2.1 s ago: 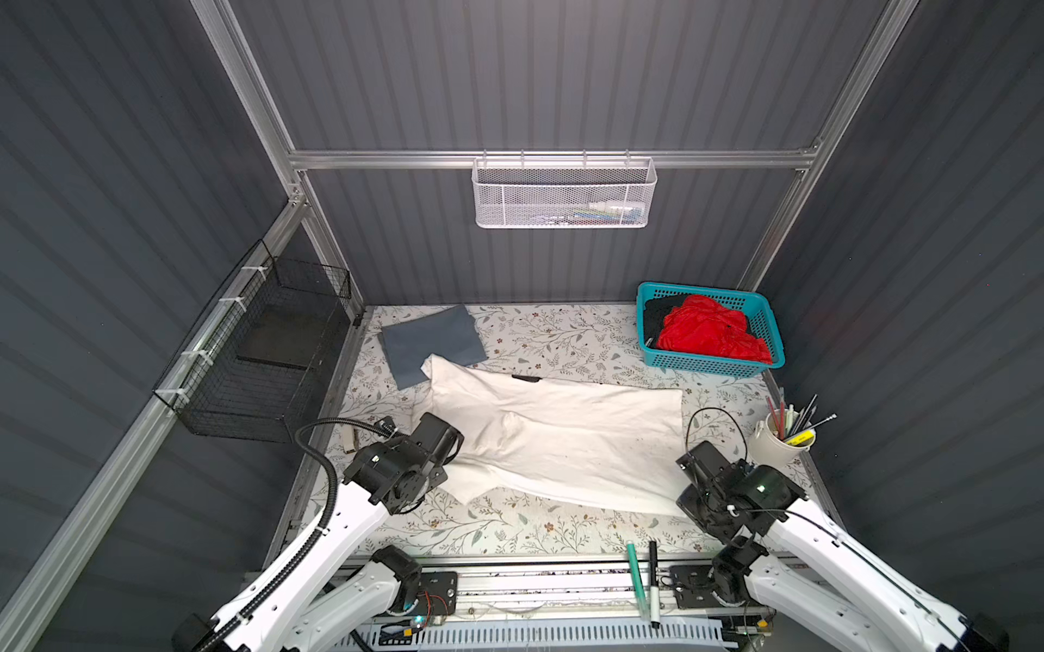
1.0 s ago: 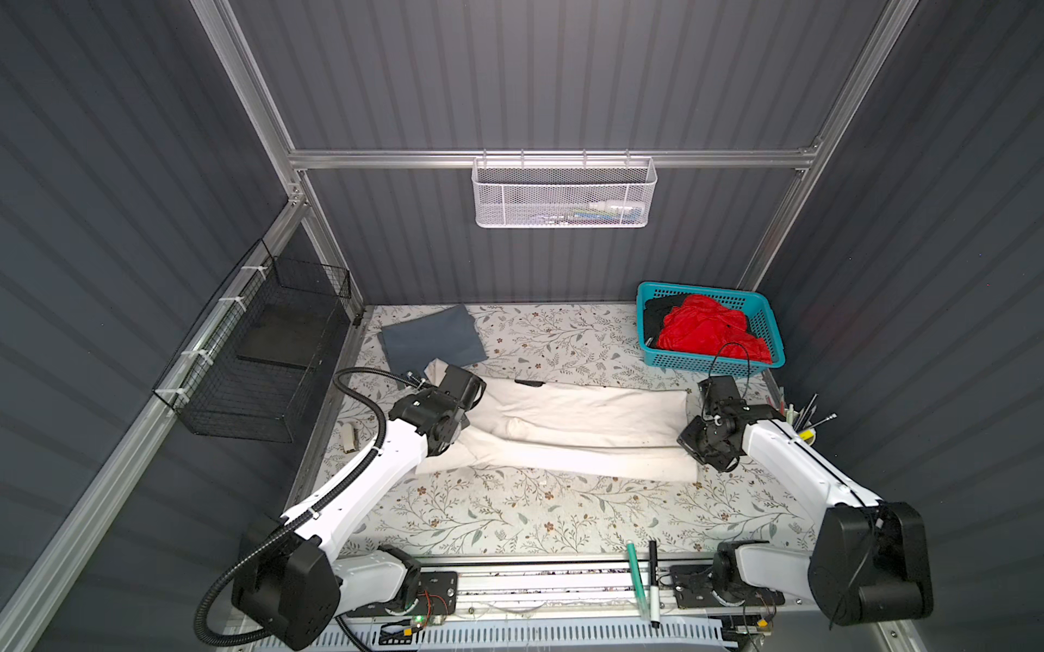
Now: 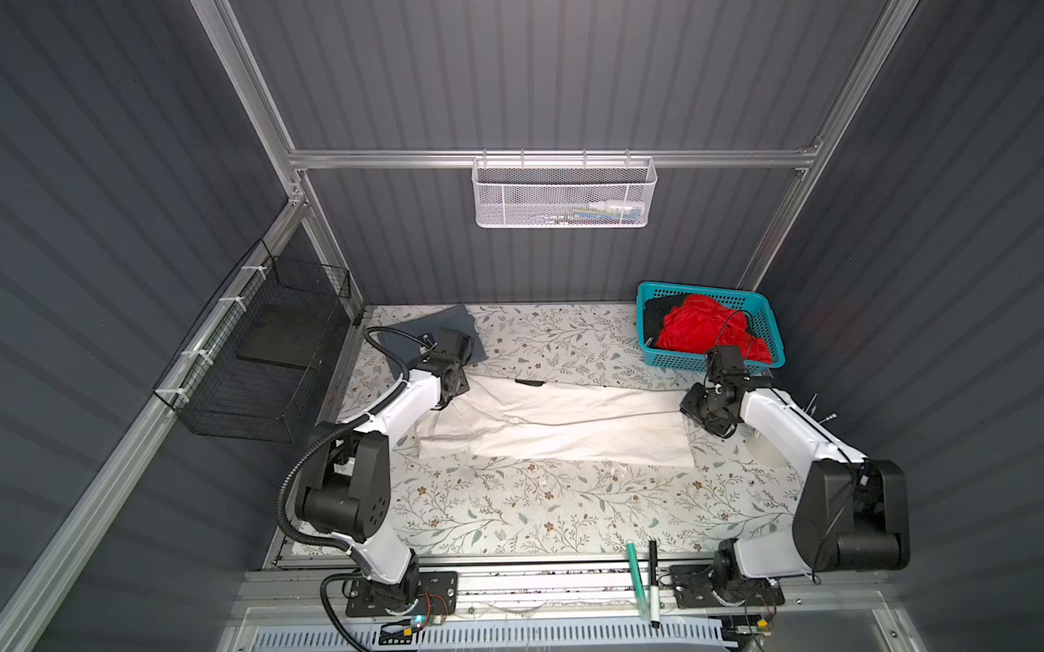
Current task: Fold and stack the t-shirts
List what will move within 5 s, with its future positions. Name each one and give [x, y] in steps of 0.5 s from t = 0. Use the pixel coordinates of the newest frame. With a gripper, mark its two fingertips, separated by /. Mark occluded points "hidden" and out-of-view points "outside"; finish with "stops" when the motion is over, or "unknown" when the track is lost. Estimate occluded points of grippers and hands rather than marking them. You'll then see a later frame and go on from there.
left gripper: [465, 388]/[457, 394] [483, 421]/[475, 429] [494, 428]/[486, 437] [501, 420]/[492, 430] [515, 384]/[506, 392] [464, 415]/[455, 425] [445, 430]/[437, 440] [435, 441]/[427, 451] [439, 446]/[431, 456] [439, 442]/[431, 452] [432, 447]/[423, 457]
right gripper: [682, 406]/[688, 416] [659, 432]/[666, 441] [652, 440]/[661, 450] [655, 447]/[665, 456] [657, 447]/[666, 456] [671, 444]/[679, 453] [673, 446]/[681, 455] [674, 447]/[682, 456] [675, 447]/[683, 456] [680, 447]/[687, 458] [684, 455]/[690, 466]

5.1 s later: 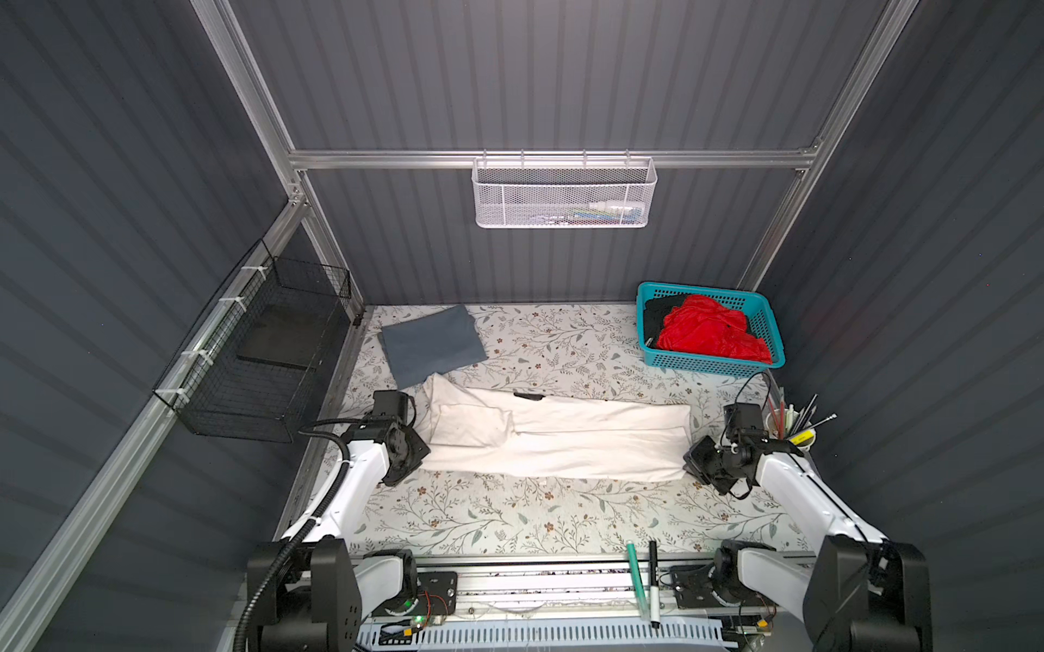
white t-shirt with black print: [555, 435] [551, 444] [548, 450] [548, 450] [553, 450] [558, 443] [552, 426] [545, 413] stops
left gripper: [429, 450]/[421, 460] [423, 447]/[414, 458] [433, 437]/[423, 447] [463, 420]/[453, 430] [493, 408]/[482, 417] [522, 385]/[512, 393] [533, 347]/[528, 358] [541, 317]/[539, 329] [535, 321]/[533, 333] [526, 383]/[524, 396] [529, 497]/[521, 504]
right gripper: [685, 458]/[690, 469] [691, 453]/[698, 464] [671, 433]/[680, 444] [633, 418]/[642, 429] [629, 434]/[641, 445] [618, 439]/[630, 450] [585, 448]/[599, 459] [555, 460]/[572, 471] [552, 476]/[569, 483] [590, 461]/[600, 468] [602, 484]/[610, 492]

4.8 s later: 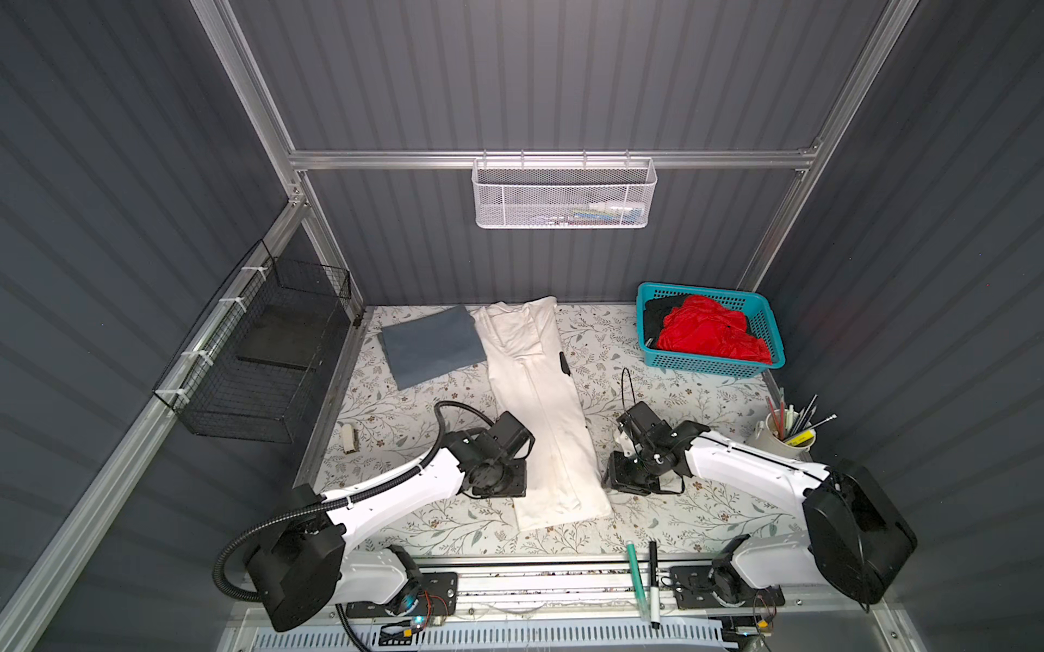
white t-shirt with black print: [542, 414] [542, 414] [542, 414] [541, 415] [539, 418] [540, 424] [541, 430] [542, 428] [542, 420] [540, 408] [538, 393]
left gripper: [524, 486]/[519, 496] [537, 515]/[525, 517] [536, 521]/[523, 522] [533, 526]/[520, 528] [523, 530]/[514, 535] [521, 537]/[513, 543] [520, 545]/[512, 551] [514, 534]/[509, 542] [507, 511]/[503, 522] [508, 475]/[504, 487] [516, 430]/[511, 442]
right gripper: [605, 479]/[613, 487] [597, 492]/[605, 499] [601, 498]/[608, 504] [603, 502]/[609, 509] [601, 504]/[608, 511] [604, 513]/[611, 521] [607, 523]/[614, 531] [608, 513]/[615, 521] [608, 490]/[614, 499] [604, 458]/[610, 467] [597, 419]/[604, 427]

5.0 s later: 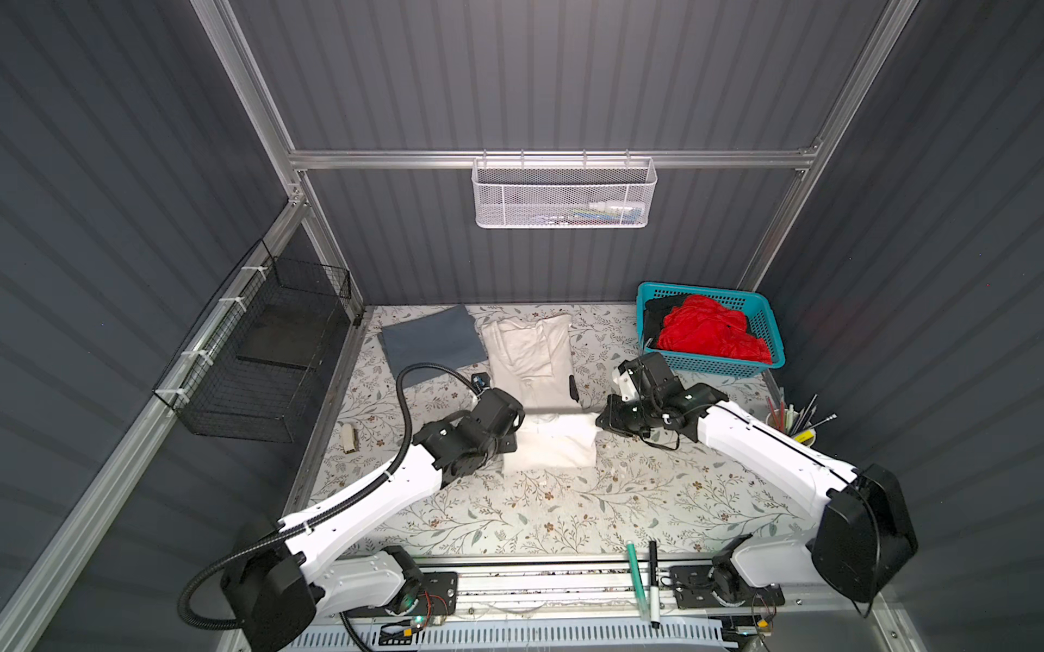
left gripper: [516, 430]/[511, 442] [515, 410]/[510, 421] [515, 396]/[509, 406] [516, 390]/[508, 400] [517, 390]/[509, 399] [539, 401]/[531, 411] [550, 388]/[542, 398] [537, 379]/[529, 388] [516, 408]/[510, 417] [510, 433]/[505, 442] [510, 444]/[504, 452]
right gripper: [597, 419]/[604, 427] [587, 396]/[593, 404] [584, 387]/[590, 394] [582, 381]/[587, 387] [580, 383]/[588, 390] [569, 414]/[578, 423] [562, 437]/[573, 446] [565, 441]/[576, 449] [571, 441]/[580, 449] [578, 438]/[586, 446] [582, 437]/[589, 445]

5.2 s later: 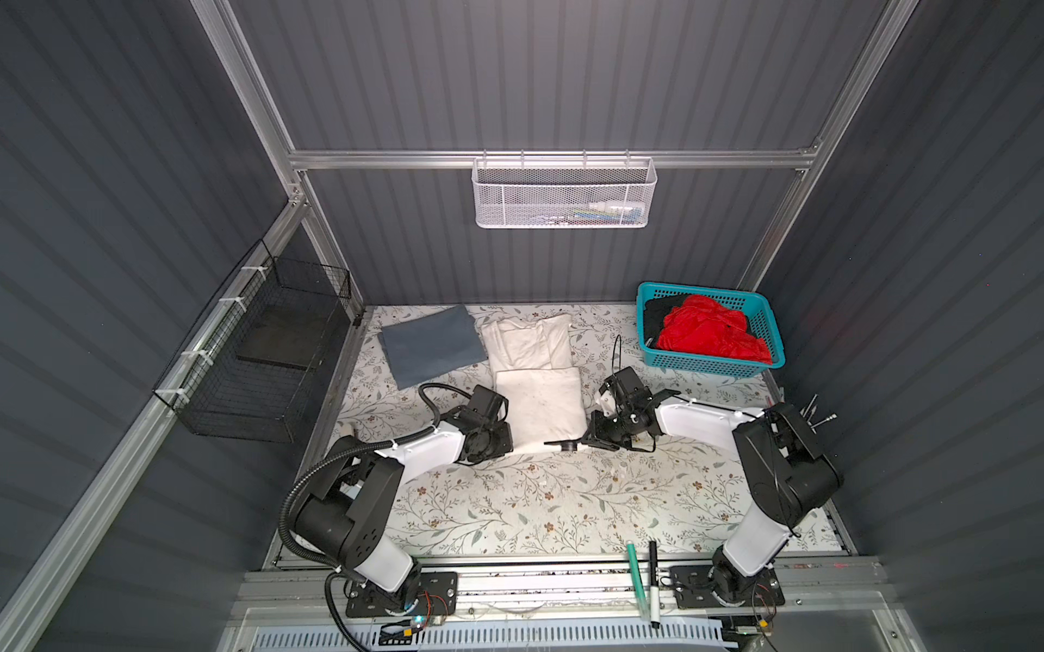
white t-shirt with black print: [537, 386] [535, 388] [535, 409] [535, 424] stops
left gripper: [512, 445]/[506, 453] [507, 445]/[502, 453] [503, 477]/[498, 486] [498, 497]/[493, 505] [502, 489]/[498, 497] [498, 486]/[493, 496] [491, 497]/[486, 507] [496, 484]/[491, 496] [499, 499]/[493, 509] [488, 506]/[483, 515] [500, 506]/[493, 515]
right gripper: [582, 437]/[589, 445] [586, 437]/[592, 445] [587, 463]/[594, 471] [587, 482]/[594, 491] [584, 478]/[590, 486] [586, 474]/[592, 482] [590, 486]/[597, 494] [564, 461]/[574, 469] [568, 496]/[579, 502] [587, 502]/[595, 509] [587, 500]/[595, 506]

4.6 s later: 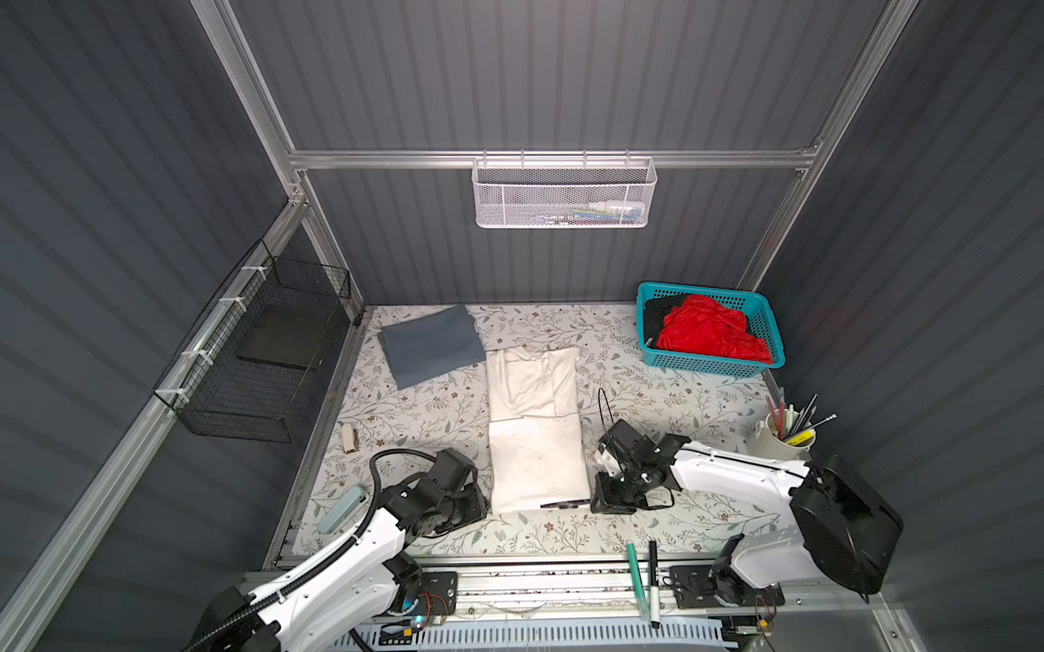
white t-shirt with black print: [535, 430] [535, 430] [535, 430] [536, 430] [540, 426] [540, 412] [540, 399] [539, 393] stops
left gripper: [486, 507]/[481, 517] [504, 505]/[496, 515] [502, 507]/[494, 517] [499, 505]/[493, 515] [500, 483]/[495, 493] [502, 437]/[498, 448] [505, 391]/[502, 403] [507, 371]/[504, 382] [509, 357]/[506, 367] [516, 358]/[511, 372] [525, 365]/[519, 378]
right gripper: [590, 504]/[599, 510] [586, 499]/[594, 505] [580, 499]/[589, 506] [585, 498]/[592, 506] [593, 482]/[599, 491] [589, 436]/[595, 446] [585, 391]/[591, 400] [580, 371]/[587, 379] [576, 357]/[582, 363] [569, 356]/[578, 365] [553, 359]/[564, 368]

